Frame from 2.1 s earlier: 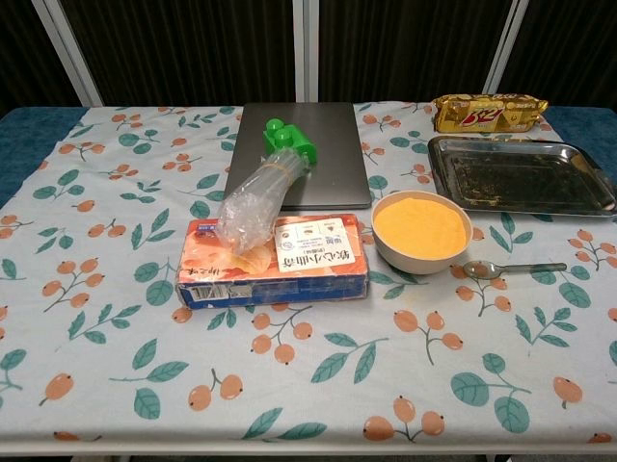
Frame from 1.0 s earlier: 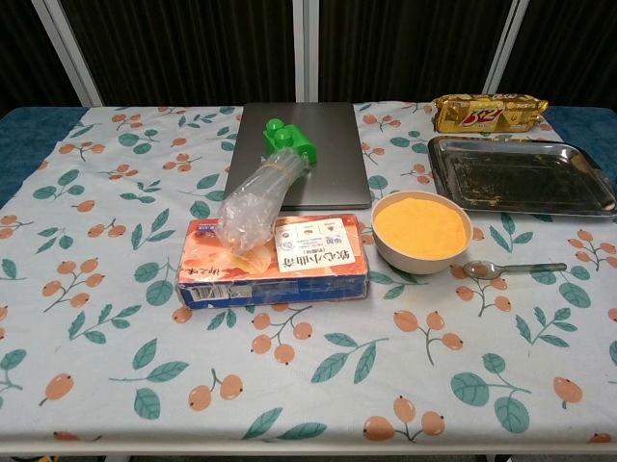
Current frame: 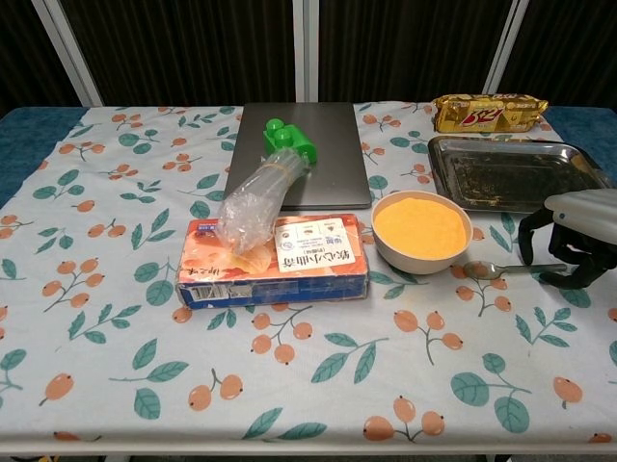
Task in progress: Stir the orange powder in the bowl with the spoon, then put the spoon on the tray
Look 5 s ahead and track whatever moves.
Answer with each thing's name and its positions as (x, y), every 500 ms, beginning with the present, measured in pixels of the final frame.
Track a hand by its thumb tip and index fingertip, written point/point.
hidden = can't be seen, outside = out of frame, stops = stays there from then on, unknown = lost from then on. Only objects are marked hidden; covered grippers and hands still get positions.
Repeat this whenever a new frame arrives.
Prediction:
metal spoon: (512, 269) (514, 270) (518, 272) (524, 188) (472, 188) (449, 182) (441, 187) (428, 206) stops
five-fingered robot hand: (541, 277)/(527, 263) (537, 274)/(527, 262) (538, 269)/(532, 259) (546, 177)/(539, 170) (498, 172)/(491, 168) (475, 164)/(467, 161) (464, 169)/(457, 166) (453, 192)/(443, 185) (457, 193)/(436, 176) (451, 202)/(440, 192) (447, 203)/(431, 193)

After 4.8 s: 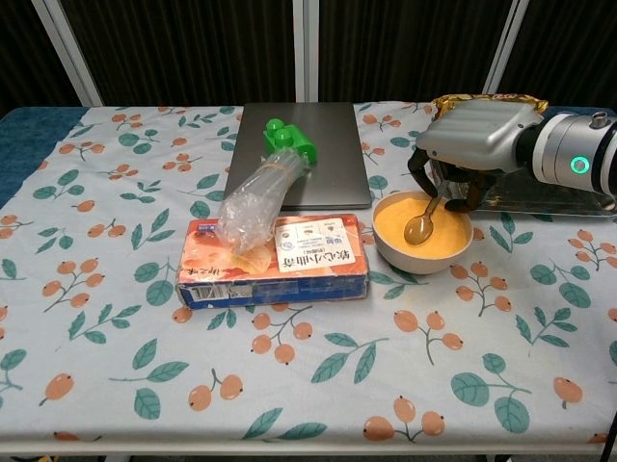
metal spoon: (430, 209) (430, 208) (430, 208) (432, 208) (433, 209) (430, 208) (433, 198) (453, 183) (435, 190) (429, 198) (427, 205)
five-fingered robot hand: (448, 206)/(434, 195) (445, 200)/(426, 190) (448, 197)/(427, 187) (455, 196)/(437, 188) (455, 197)/(440, 190) (451, 196)/(439, 191) (454, 183)/(443, 179) (469, 154)/(456, 152) (446, 163)/(432, 162) (442, 166)/(428, 164) (439, 176)/(425, 174)

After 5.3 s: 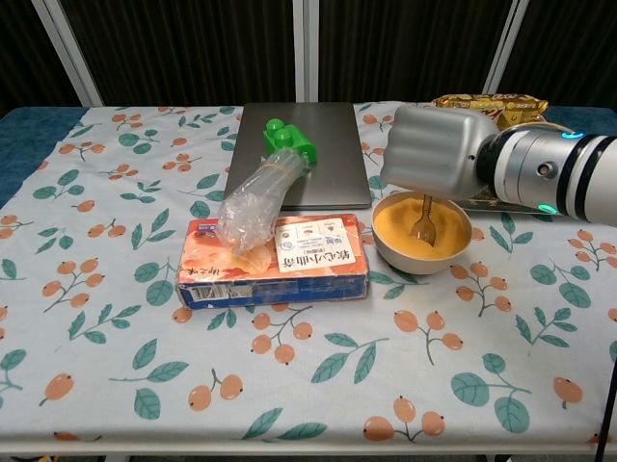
metal spoon: (426, 209) (423, 197) (427, 198) (420, 194) (423, 187) (419, 178) (412, 167) (424, 170) (440, 171) (467, 145) (523, 142)
five-fingered robot hand: (437, 185)/(423, 183) (434, 168)/(421, 166) (437, 170)/(423, 168) (429, 166)/(414, 165) (431, 162)/(416, 161) (427, 155)/(412, 154) (417, 144)/(403, 145) (431, 147)/(417, 145) (452, 148)/(439, 144) (492, 130)/(483, 124) (553, 140)/(546, 132)

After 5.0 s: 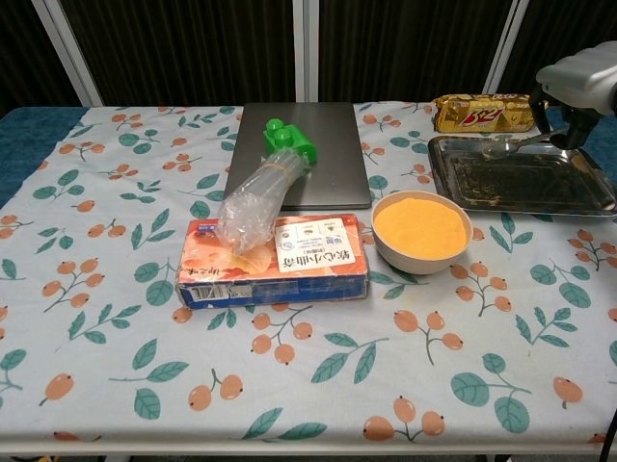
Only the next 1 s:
metal spoon: (523, 142) (515, 181) (512, 189)
five-fingered robot hand: (553, 140)/(546, 132) (553, 181)/(552, 167) (581, 158)/(578, 139)

